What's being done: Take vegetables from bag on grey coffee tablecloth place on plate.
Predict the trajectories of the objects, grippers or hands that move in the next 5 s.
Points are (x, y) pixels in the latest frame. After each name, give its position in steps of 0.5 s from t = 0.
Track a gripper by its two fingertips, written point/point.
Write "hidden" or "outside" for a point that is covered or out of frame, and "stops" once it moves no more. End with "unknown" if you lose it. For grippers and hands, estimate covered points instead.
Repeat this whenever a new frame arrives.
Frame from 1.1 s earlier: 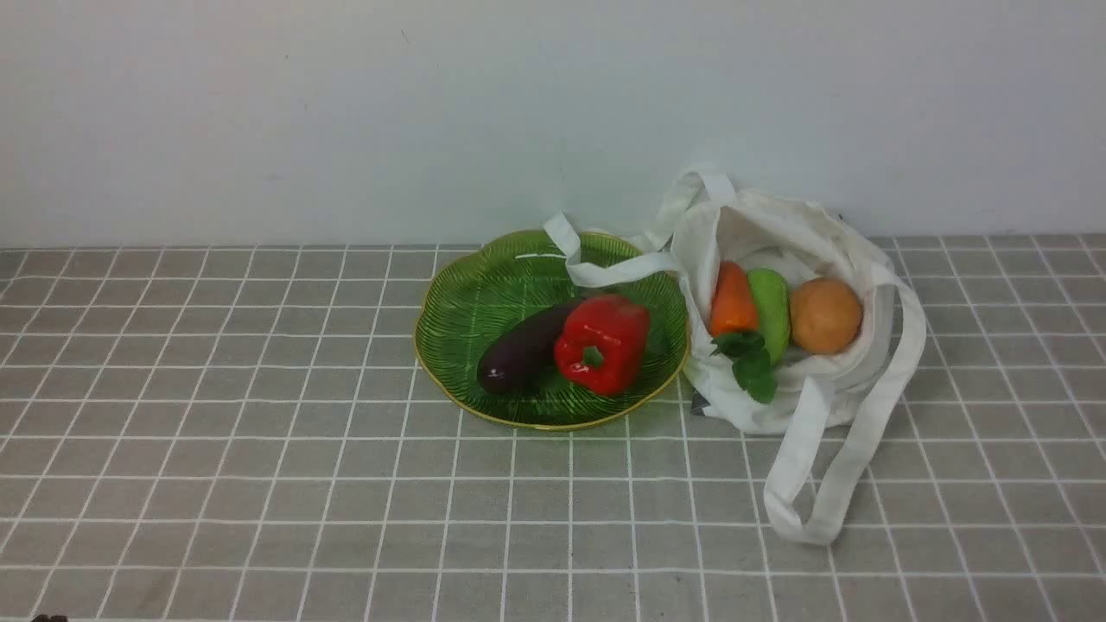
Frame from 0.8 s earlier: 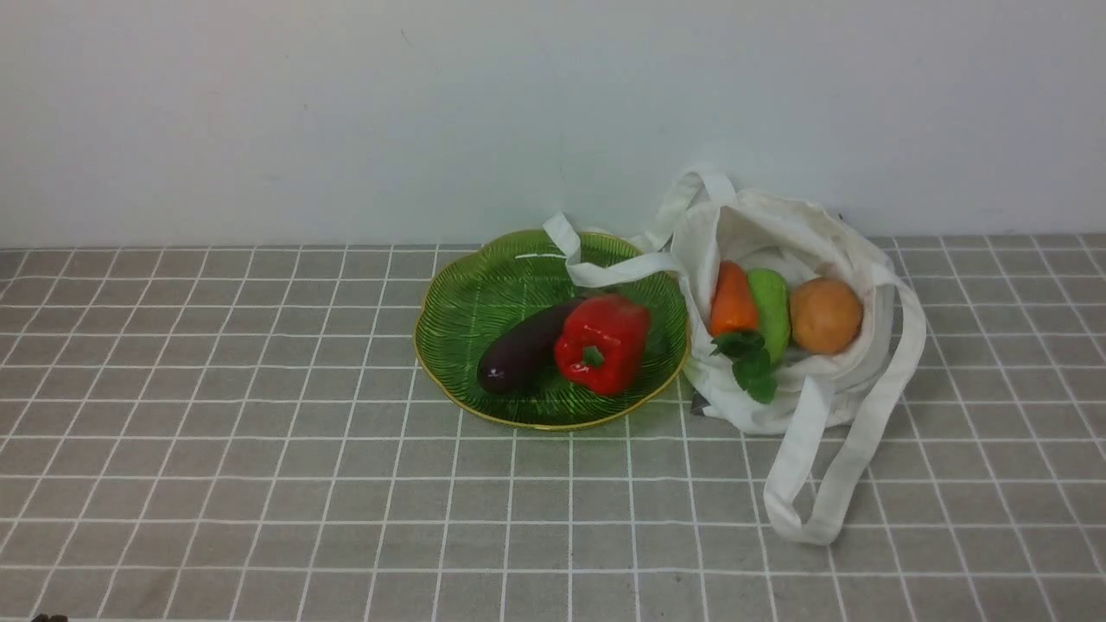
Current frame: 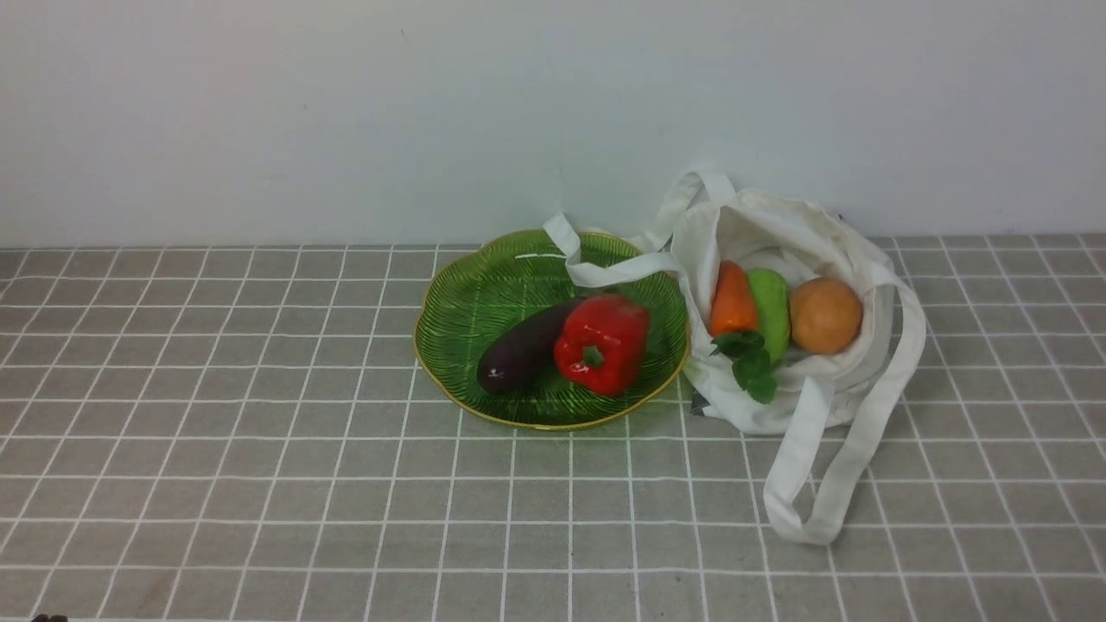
brown potato: (826, 316) (826, 316) (826, 316) (826, 316) (826, 316) (826, 316) (827, 317) (830, 321) (779, 298) (682, 252) (586, 219)
robot's right gripper: outside outside outside outside outside (821, 302)/(829, 303) (776, 285)/(805, 283) (796, 314)/(862, 306) (800, 337)/(858, 330) (813, 212)/(877, 206) (560, 254)/(614, 246)

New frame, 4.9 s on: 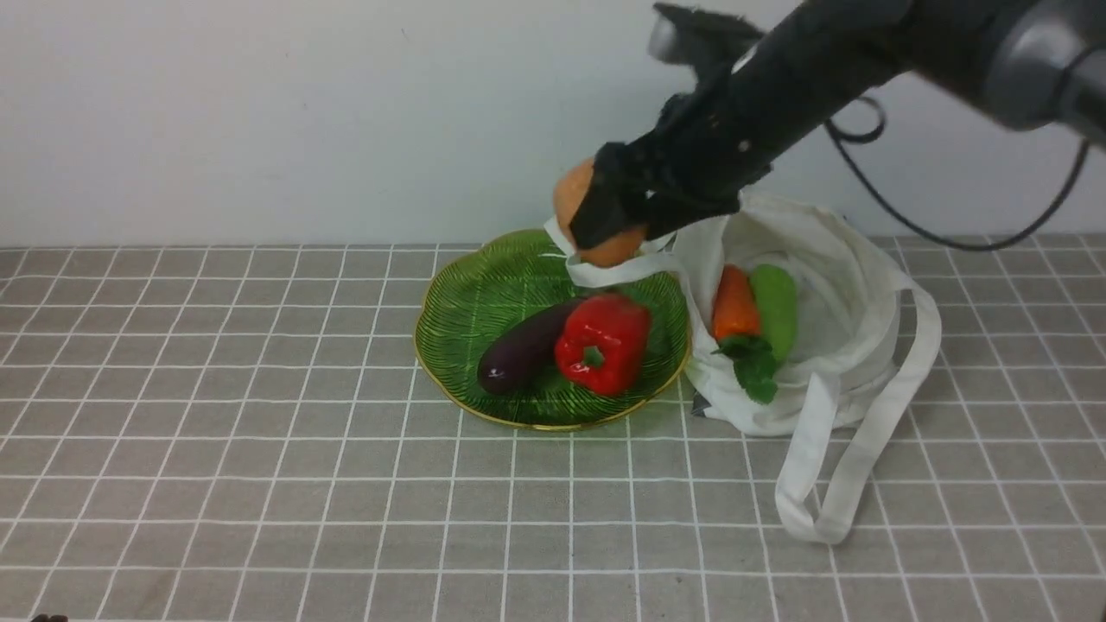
brown potato: (598, 213) (524, 259) (499, 290) (480, 314) stops
robot's right gripper: (587, 232)/(641, 226) (514, 285)/(566, 267) (517, 202)/(581, 164) outside outside outside outside (1069, 434)/(1069, 433) outside outside outside

